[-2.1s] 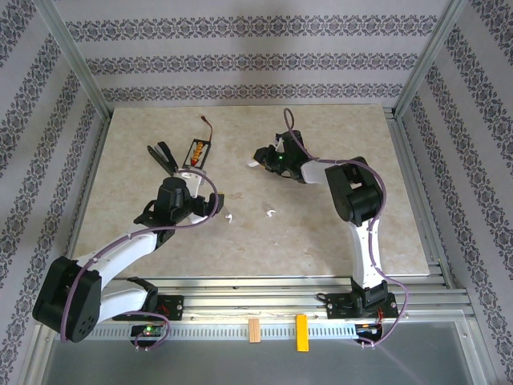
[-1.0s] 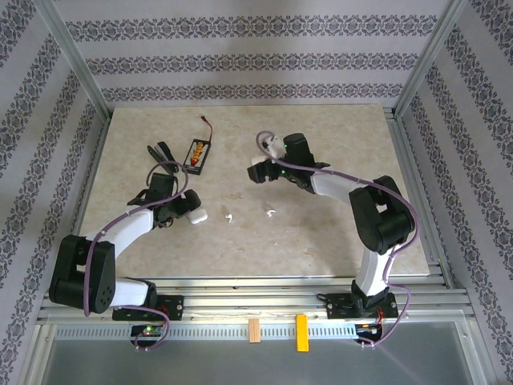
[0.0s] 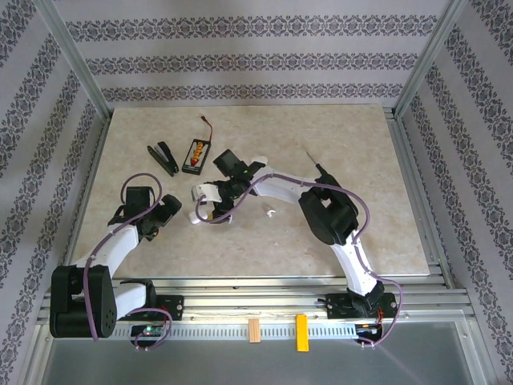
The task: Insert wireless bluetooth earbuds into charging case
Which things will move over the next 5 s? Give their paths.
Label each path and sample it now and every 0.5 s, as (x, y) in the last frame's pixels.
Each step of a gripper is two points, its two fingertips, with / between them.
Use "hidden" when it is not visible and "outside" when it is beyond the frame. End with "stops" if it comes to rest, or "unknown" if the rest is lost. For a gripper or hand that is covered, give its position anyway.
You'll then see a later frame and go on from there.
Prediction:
white earbud charging case: (198, 216) (198, 216) (198, 216) (201, 214) (217, 204) (229, 196) (230, 194) (232, 191) (236, 187) (245, 188) (245, 189)
left gripper: (154, 237)/(174, 213) (154, 238)/(174, 214) (154, 238)/(174, 215) (156, 236)/(176, 213) (170, 223)/(189, 205) (197, 197)/(218, 198) (214, 189)/(226, 193) (222, 185)/(230, 190) (229, 180)/(235, 185) (240, 180)/(244, 190) (240, 180)/(245, 192)
right gripper: (206, 219)/(204, 200) (204, 223)/(201, 205) (202, 222)/(200, 208) (205, 218)/(203, 208) (221, 208)/(218, 199) (232, 200)/(229, 190) (232, 199)/(231, 188) (237, 198)/(237, 183) (246, 197)/(248, 174) (248, 192)/(250, 177) (248, 188)/(249, 180)

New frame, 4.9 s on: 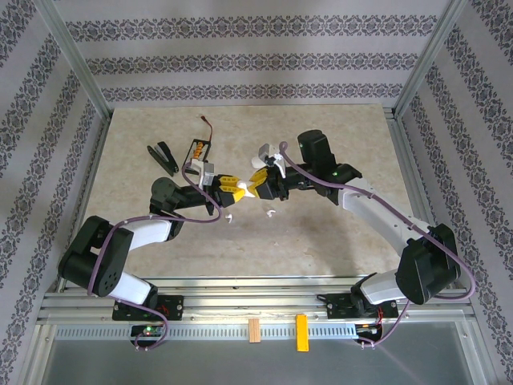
white earbud charging case: (245, 188) (245, 189) (245, 190) (242, 191) (241, 191) (242, 192) (242, 192) (241, 191) (237, 188) (232, 187) (229, 187)
left gripper: (240, 180)/(245, 192) (240, 179)/(244, 192) (240, 182)/(244, 195) (240, 184)/(246, 197) (240, 185)/(247, 198) (240, 186)/(247, 198) (240, 186)/(247, 198) (239, 187)/(245, 199) (235, 186)/(242, 195) (230, 185)/(237, 195) (227, 185)/(234, 195)
right gripper: (248, 188)/(249, 180) (247, 188)/(249, 180) (248, 190)/(249, 182) (245, 190)/(246, 182) (244, 192)/(245, 183) (243, 191)/(246, 180) (244, 185)/(250, 170) (252, 175)/(262, 160) (279, 167)/(293, 157) (271, 187)/(281, 175) (244, 205)/(249, 195)

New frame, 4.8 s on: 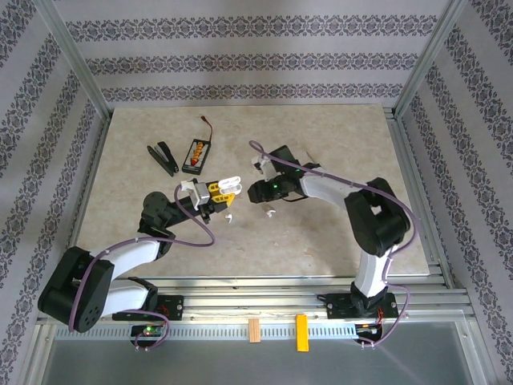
right gripper: (253, 198)/(259, 187) (229, 215)/(235, 206) (227, 217)/(232, 211) (226, 218)/(230, 215) (227, 219)/(230, 217) (236, 213)/(239, 210) (256, 185)/(258, 182) (248, 189)/(249, 186) (240, 195)/(240, 192) (238, 195)/(238, 192) (238, 199)/(237, 190)

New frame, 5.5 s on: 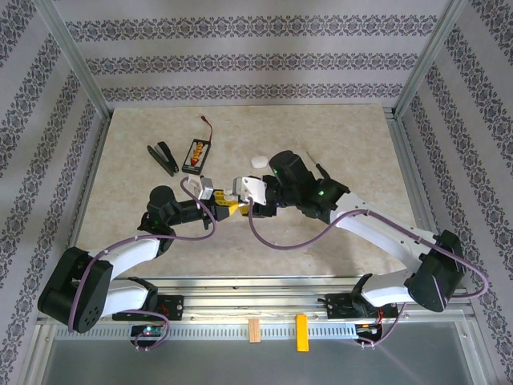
white earbud charging case: (234, 196) (232, 192) (227, 188) (226, 188) (226, 189) (225, 189) (225, 189) (226, 190) (225, 190) (211, 193) (211, 198)
white wireless earbud: hidden (236, 189) (232, 186) (231, 187) (230, 188) (230, 188) (230, 189) (231, 189) (230, 189) (216, 192) (216, 196)
white wireless earbud: hidden (271, 213) (271, 213) hidden hidden hidden hidden hidden (284, 229) stops
left gripper: (232, 192)/(238, 204) (229, 189)/(236, 200) (224, 186)/(232, 195) (224, 187)/(232, 195) (223, 187)/(231, 196) (223, 188)/(231, 197) (223, 188)/(231, 197) (224, 188)/(231, 197) (223, 188)/(230, 198) (209, 193)/(217, 200) (208, 197)/(217, 204)
right gripper: (239, 209)/(238, 187) (258, 184)/(272, 163) (269, 198)/(281, 185) (268, 202)/(278, 192) (266, 206)/(275, 199) (269, 213)/(277, 208) (284, 227)/(295, 224) (283, 230)/(296, 229) (278, 226)/(290, 222) (276, 229)/(289, 222) (276, 231)/(289, 222)

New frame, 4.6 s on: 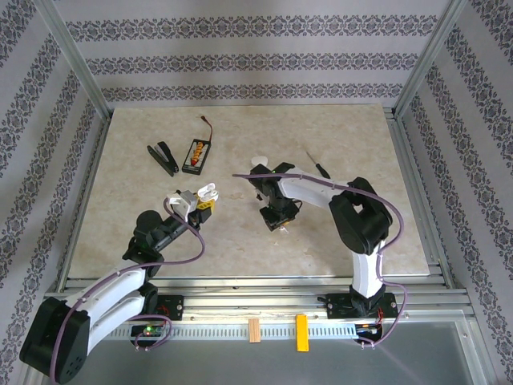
white earbud charging case: (208, 194) (212, 199) (213, 199) (215, 198) (219, 197) (224, 194) (226, 191) (226, 190) stops
white wireless earbud: (212, 192) (216, 197) (218, 198) (220, 197) (224, 197) (228, 193) hidden hidden hidden hidden hidden
left gripper: (205, 194)/(214, 201) (209, 198)/(218, 205) (211, 198)/(220, 205) (213, 197)/(221, 205) (217, 196)/(225, 204) (222, 192)/(229, 201) (224, 188)/(232, 198) (224, 187)/(232, 196) stops
right gripper: (276, 230)/(289, 222) (276, 232)/(289, 222) (278, 233)/(288, 225) (281, 232)/(287, 228) (268, 206)/(271, 203) (247, 184)/(249, 181) (228, 183)/(230, 180) (224, 185)/(225, 182) (223, 187)/(224, 184) (221, 188)/(222, 185) (223, 189)/(228, 182)

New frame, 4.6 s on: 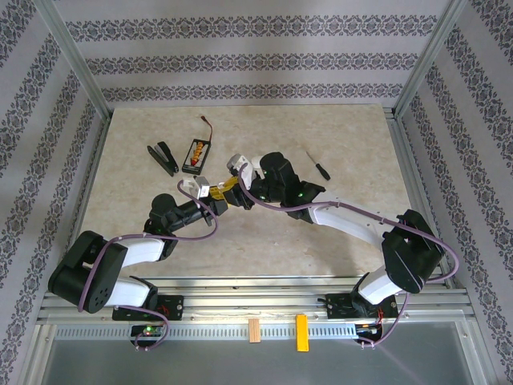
white earbud charging case: (227, 188) (227, 186) (227, 185) (228, 184) (228, 186) (229, 189) (230, 192) (232, 194) (233, 195) (233, 195) (244, 185)
left gripper: (224, 185)/(231, 194) (224, 184)/(231, 193) (224, 183)/(231, 192) (224, 183)/(232, 192) (225, 184)/(233, 193) (227, 186)/(235, 195) (229, 186)/(236, 197) (230, 187)/(236, 198) (231, 187)/(237, 200) (232, 188)/(238, 203) (226, 185)/(239, 209)
right gripper: (221, 188)/(222, 185) (223, 189)/(229, 181) (225, 189)/(237, 177) (224, 188)/(240, 175) (228, 182)/(245, 170) (236, 181)/(248, 167) (243, 194)/(248, 174) (251, 206)/(249, 180) (249, 208)/(245, 185) (241, 203)/(238, 189) (246, 189)/(247, 180)

